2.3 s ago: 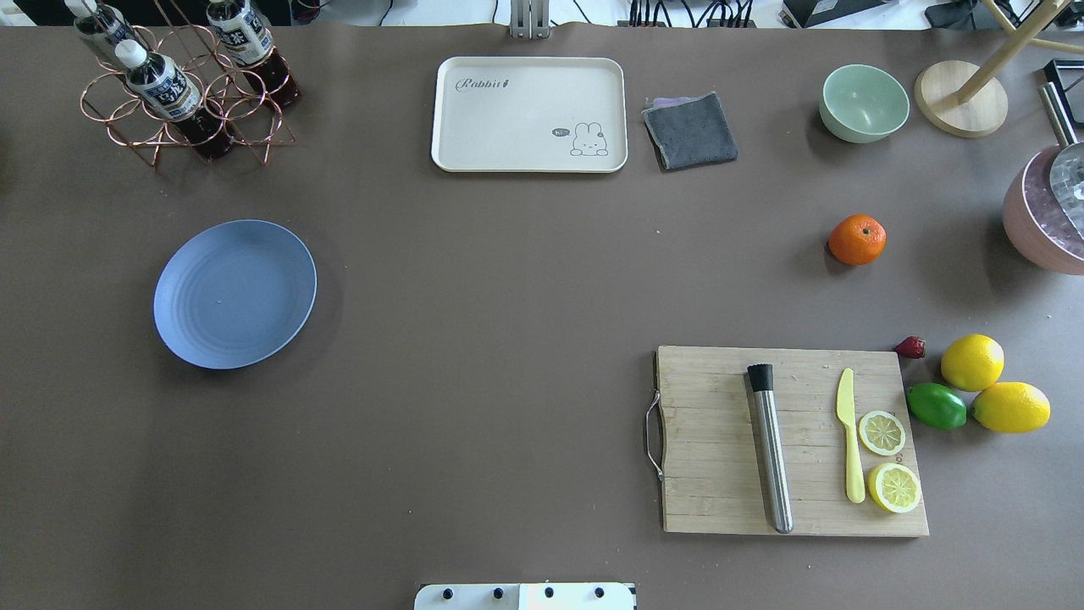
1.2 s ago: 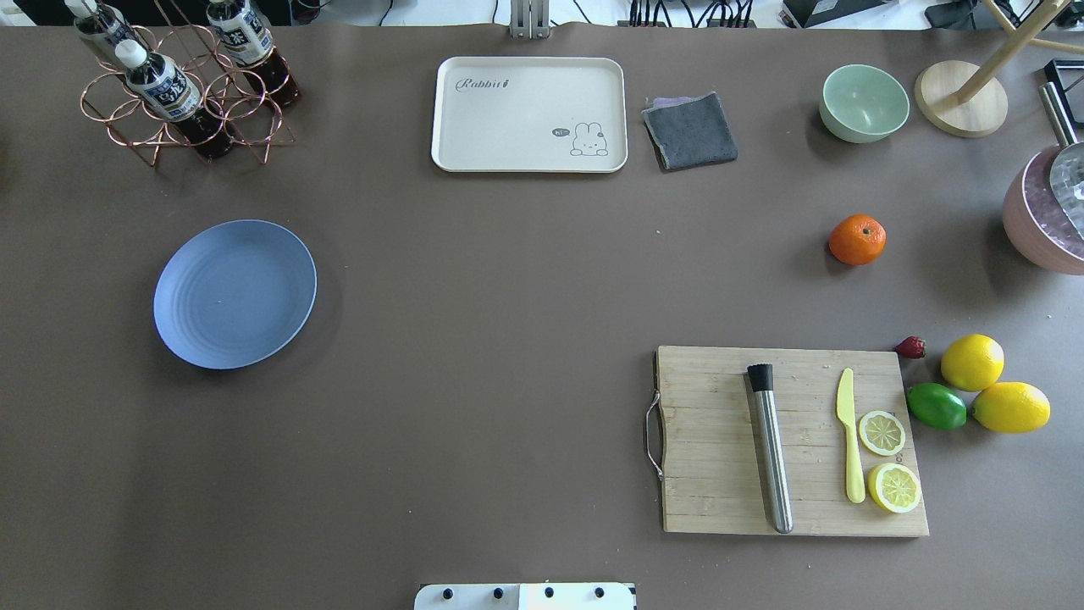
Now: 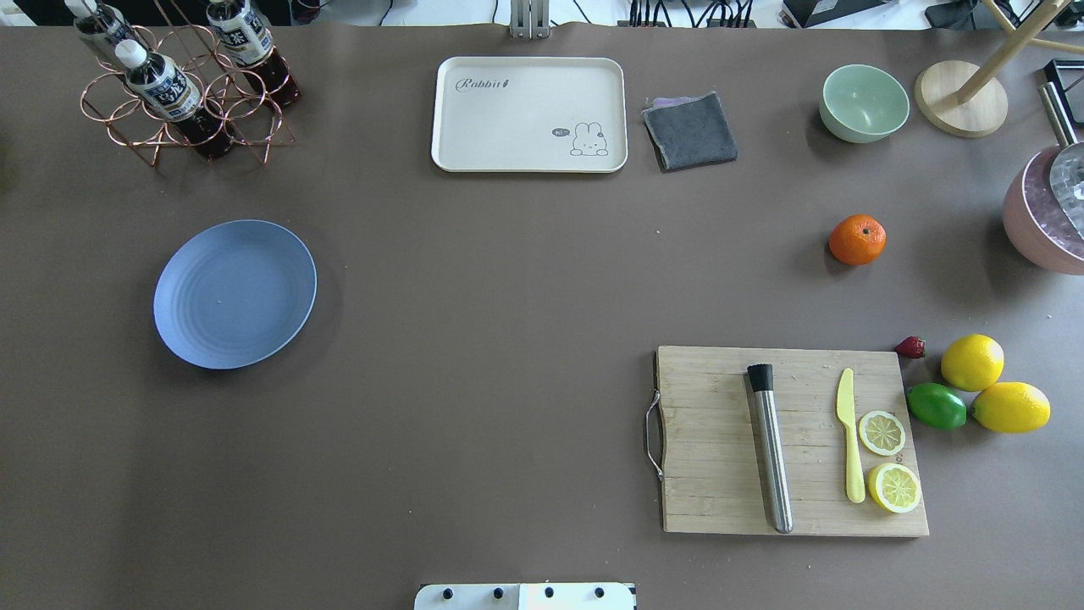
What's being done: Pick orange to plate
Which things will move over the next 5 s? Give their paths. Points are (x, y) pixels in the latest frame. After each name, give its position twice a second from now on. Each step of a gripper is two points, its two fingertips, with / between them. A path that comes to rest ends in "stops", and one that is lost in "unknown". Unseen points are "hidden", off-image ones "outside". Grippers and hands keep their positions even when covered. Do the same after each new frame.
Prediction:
blue plate: (235, 293) (235, 293) (235, 293) (235, 293) (235, 293) (236, 293) (236, 294) (237, 295) (250, 291) (280, 281) (384, 259)
robot's left gripper: outside outside outside outside outside/(38, 277) (94, 289)/(150, 286) (130, 303)/(182, 301) (146, 313)/(184, 311) (180, 305)/(186, 304) (252, 277)/(255, 276) (392, 290)/(394, 289)
robot's right gripper: outside outside outside outside outside outside outside outside outside (1054, 220)/outside (942, 196)/(997, 184)

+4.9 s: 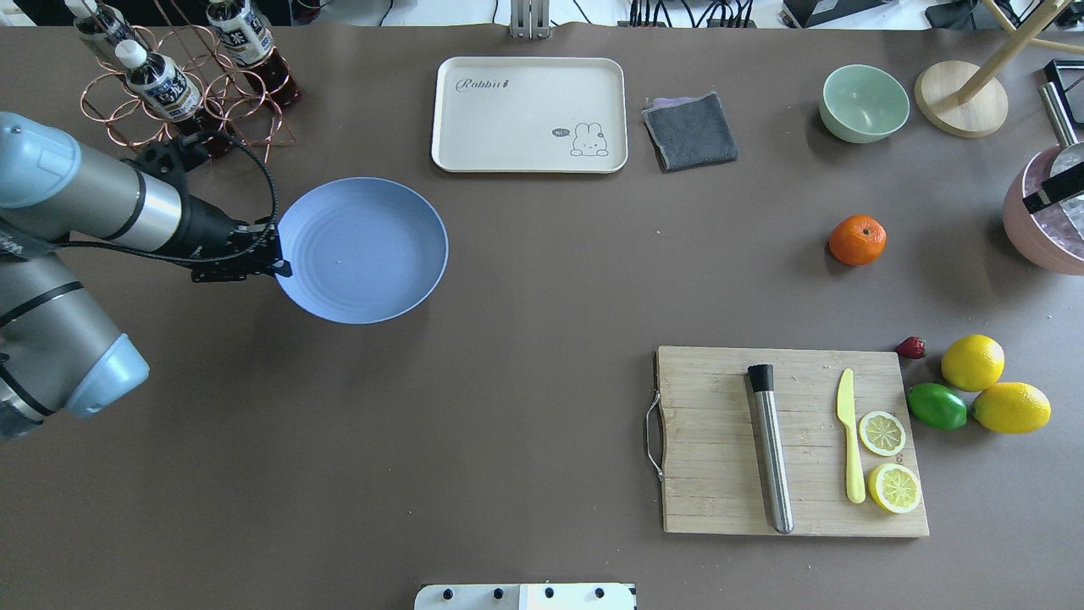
blue plate: (361, 249) (482, 298) (543, 329) (550, 340) stops
orange: (857, 241) (857, 241) (857, 241) (858, 241) (844, 230) (770, 229) (650, 279) (558, 341) (555, 348) stops
robot's left gripper: (367, 283)/(370, 281) (459, 339)/(462, 338) (479, 363)/(481, 362) (474, 370)/(488, 362) (450, 375)/(501, 348) (417, 329)/(469, 302) (300, 284)/(354, 272) (239, 261)/(294, 251) (229, 251)/(284, 240) (213, 231)/(268, 220) (62, 193)/(117, 188)
robot's right gripper: (963, 195)/(1017, 183) (873, 208)/(929, 198) (850, 230)/(904, 217) (842, 243)/(894, 229) (831, 244)/(871, 234) (745, 218)/(791, 214) (593, 301)/(644, 302) (533, 346)/(583, 347) (530, 354)/(579, 354) (521, 337)/(584, 342) (650, 248)/(715, 253)

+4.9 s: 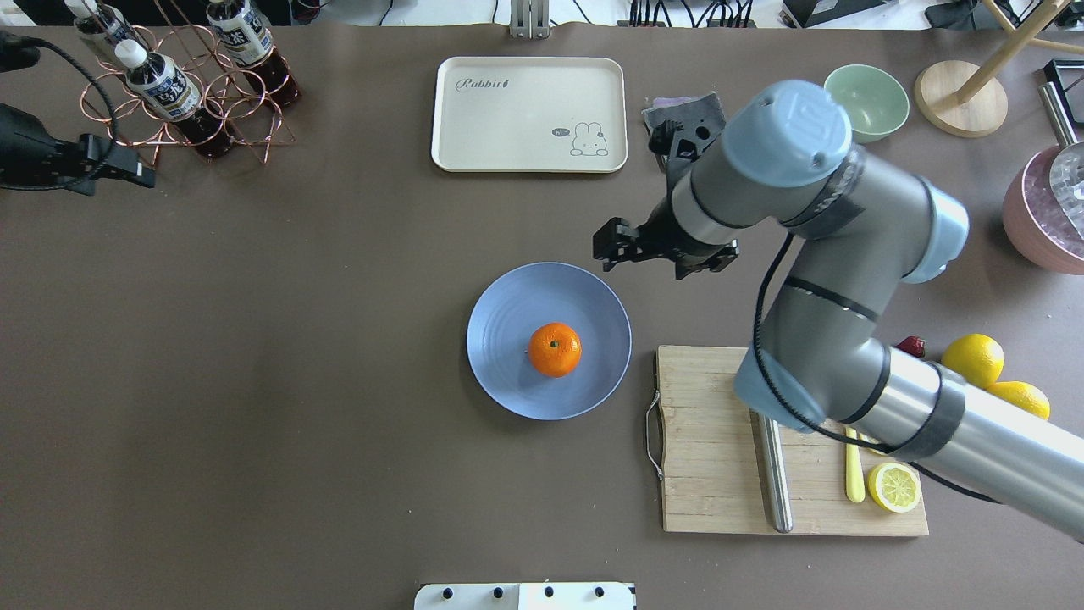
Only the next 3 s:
robot's left gripper: (98, 190)/(154, 184) outside outside outside outside outside outside
robot's right gripper: (608, 266)/(674, 272) (871, 218)/(932, 208) outside outside outside outside outside

